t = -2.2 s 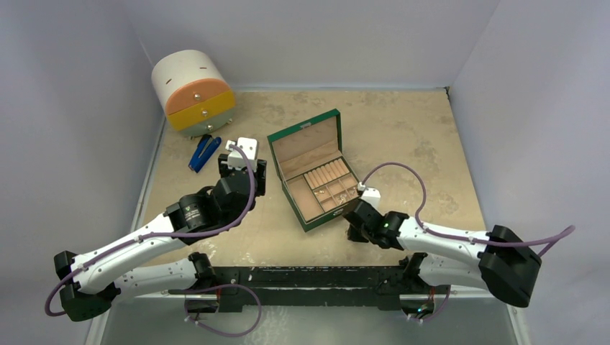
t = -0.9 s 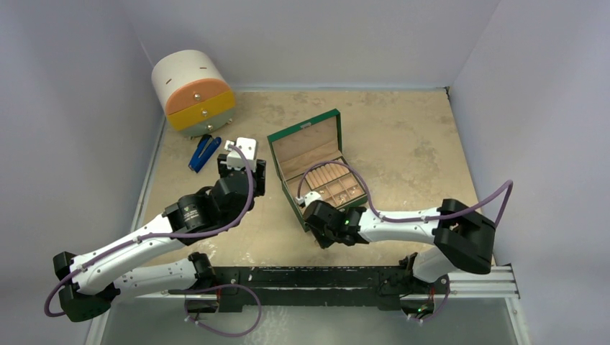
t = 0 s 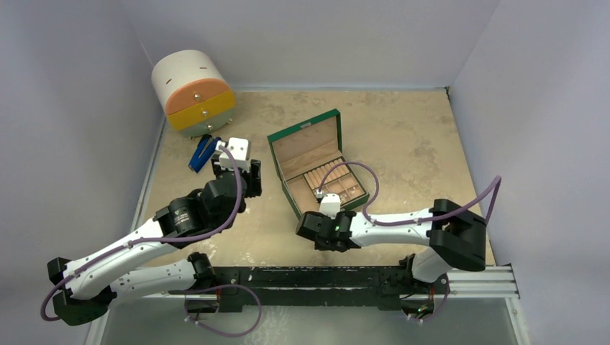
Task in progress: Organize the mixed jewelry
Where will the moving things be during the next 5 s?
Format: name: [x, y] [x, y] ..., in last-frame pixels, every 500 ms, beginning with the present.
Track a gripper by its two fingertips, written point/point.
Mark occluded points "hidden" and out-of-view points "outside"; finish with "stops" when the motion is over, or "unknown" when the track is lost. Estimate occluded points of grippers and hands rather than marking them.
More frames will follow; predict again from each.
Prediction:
robot's left gripper: [238, 165]/[258, 168] [238, 165]/[258, 168] [238, 165]/[258, 167] [238, 165]/[258, 168] [240, 166]/[261, 168] [262, 185]/[280, 187] [290, 203]/[304, 204] [309, 208]/[318, 208] [315, 207]/[319, 207] stops
robot's right gripper: [320, 241]/[325, 241] [319, 241]/[323, 241] [320, 242]/[322, 242] [322, 243]/[322, 243] [320, 237]/[320, 237] [320, 220]/[320, 220] [319, 209]/[319, 209] stops

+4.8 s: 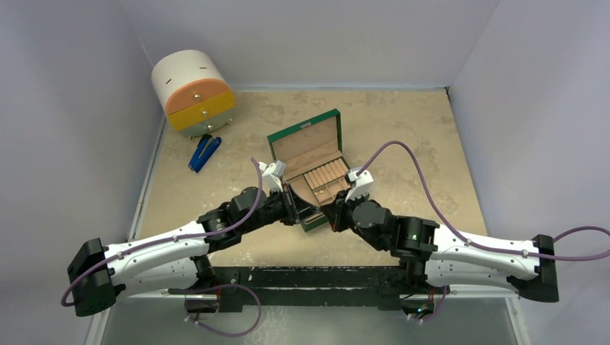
small gold ring: [319, 209] [318, 210] [313, 215] [306, 225] [301, 233] [298, 236] [296, 236] [296, 236] [299, 224] [302, 213] hidden
robot's left gripper: [318, 208]/[319, 208] [318, 209]/[319, 209] [312, 211]/[312, 211] [306, 222]/[307, 223] [302, 234]/[302, 235] [298, 235]/[298, 235] [297, 234]/[297, 235] [296, 234]/[297, 235] [290, 220]/[295, 230] [266, 200]/[283, 208] [239, 186]/[264, 191]
robot's right gripper: [321, 207]/[321, 207] [322, 209]/[323, 208] [321, 212]/[326, 208] [306, 229]/[309, 222] [303, 233]/[304, 225] [299, 236]/[300, 229] [298, 236]/[298, 233] [298, 234]/[298, 234] [300, 229]/[300, 229] [314, 198]/[314, 198] [330, 183]/[330, 183]

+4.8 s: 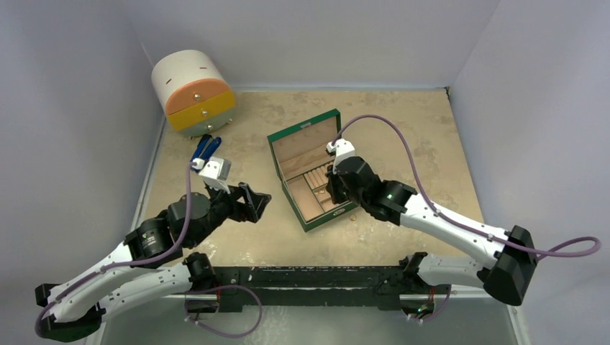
robot's left gripper: [247, 188]/[270, 195] [232, 183]/[261, 189] [230, 180]/[261, 186] stops
robot's right gripper: [327, 187]/[327, 187] [327, 175]/[327, 175] [324, 169]/[324, 169] [321, 169]/[321, 169] [321, 175]/[321, 175] [319, 175]/[319, 175] [319, 175]/[323, 174] [332, 176]/[339, 174] [355, 200]/[361, 200] [358, 218]/[363, 219] [355, 218]/[360, 221]

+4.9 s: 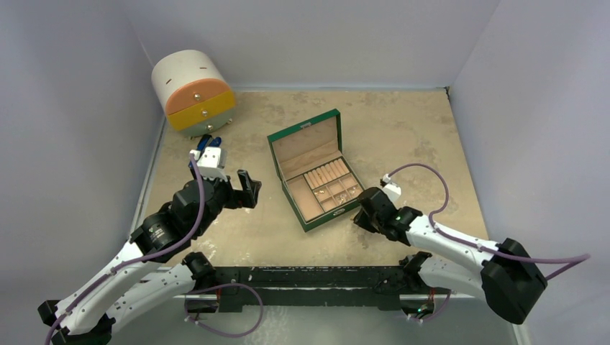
small gold ring: [353, 218] hidden hidden hidden [349, 222] [346, 225] hidden [340, 232] hidden hidden hidden
robot's right gripper: [355, 218]/[360, 220] [355, 218]/[358, 220] [355, 216]/[358, 219] [353, 216]/[356, 218] [354, 217]/[354, 217] [347, 221]/[347, 221] [336, 228]/[337, 228] [339, 219]/[344, 219] [342, 227]/[348, 228] stops

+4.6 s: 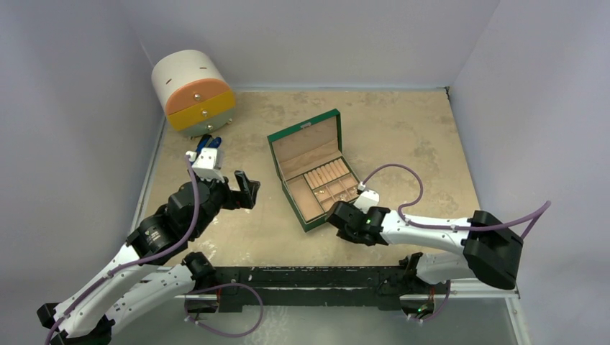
robot's left gripper: [228, 178]/[259, 182] [228, 178]/[259, 182] [228, 178]/[258, 182] [228, 178]/[258, 182] [228, 178]/[258, 182] [228, 178]/[258, 182] [228, 178]/[258, 182] [228, 178]/[258, 182] [232, 180]/[261, 183] [257, 186]/[282, 189] [278, 191]/[293, 193]
robot's right gripper: [342, 230]/[346, 232] [342, 229]/[346, 231] [342, 230]/[346, 231] [343, 230]/[345, 231] [343, 228]/[346, 229] [342, 226]/[345, 227] [343, 227]/[345, 228] [343, 227]/[343, 227] [339, 221]/[339, 221] [322, 209]/[322, 209] [308, 195]/[308, 195]

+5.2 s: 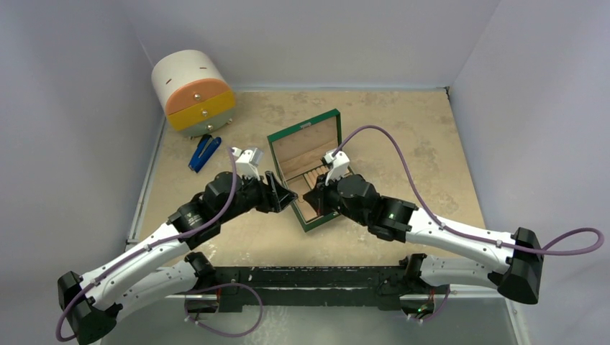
small gold ring: [301, 197] [299, 197] [297, 196] [297, 197] [300, 203] [304, 208] [306, 213] stops
robot's left gripper: [284, 192]/[296, 194] [292, 194]/[297, 195] [295, 196]/[298, 196] [297, 196]/[297, 196] [298, 201]/[299, 201] [303, 211]/[304, 212] [304, 215]/[305, 215] stops
robot's right gripper: [304, 195]/[304, 195] [301, 196]/[301, 196] [300, 194]/[300, 194] [299, 195]/[301, 194] [302, 205]/[308, 199] [311, 210]/[316, 201] [306, 219]/[308, 209] [306, 220]/[306, 215] stops

